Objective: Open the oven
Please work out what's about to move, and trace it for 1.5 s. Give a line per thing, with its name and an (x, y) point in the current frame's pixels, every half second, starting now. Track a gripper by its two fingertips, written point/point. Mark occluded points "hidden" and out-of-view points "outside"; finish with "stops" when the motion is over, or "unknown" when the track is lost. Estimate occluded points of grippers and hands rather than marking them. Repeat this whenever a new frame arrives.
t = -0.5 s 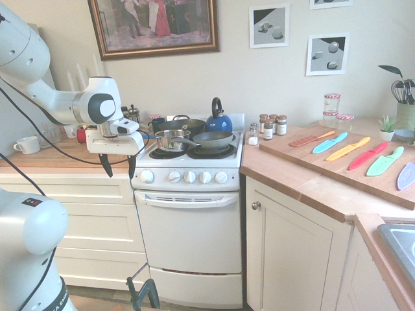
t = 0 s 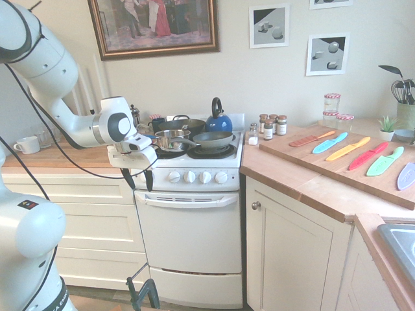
robot gripper: (134, 190)/(150, 191) (164, 197)/(179, 200) (166, 201)/(181, 204) (164, 225)/(183, 227)

